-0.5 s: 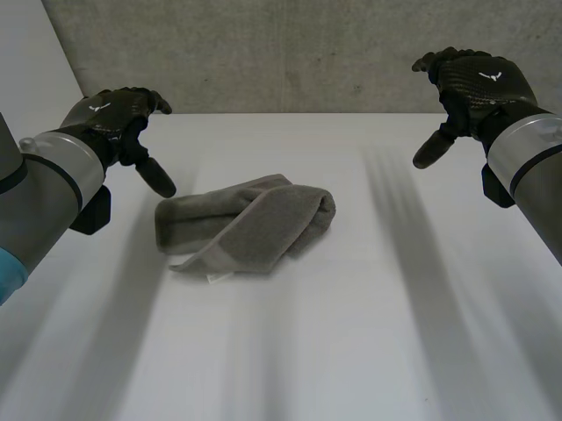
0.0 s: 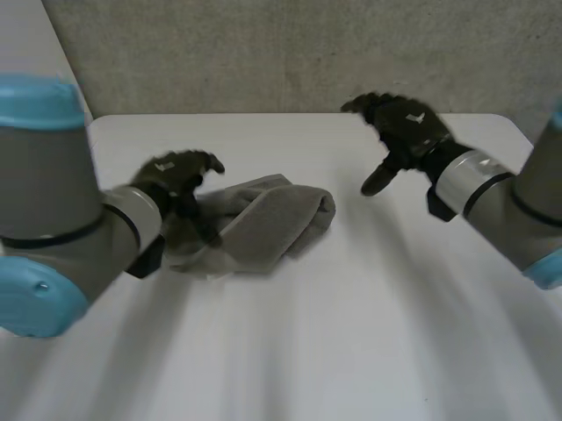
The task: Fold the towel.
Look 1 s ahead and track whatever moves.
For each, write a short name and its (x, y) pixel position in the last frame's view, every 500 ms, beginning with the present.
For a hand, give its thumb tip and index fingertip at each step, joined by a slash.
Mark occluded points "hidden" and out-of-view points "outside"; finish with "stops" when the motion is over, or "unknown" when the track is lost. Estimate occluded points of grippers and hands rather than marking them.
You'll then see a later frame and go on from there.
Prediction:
gray towel: (245, 225) (247, 222) (270, 215)
left hand: (216, 243)/(221, 170) (208, 259)/(213, 230) (208, 268)/(216, 244)
right hand: (365, 192)/(343, 109) (327, 217)/(313, 182) (360, 203)/(345, 177)

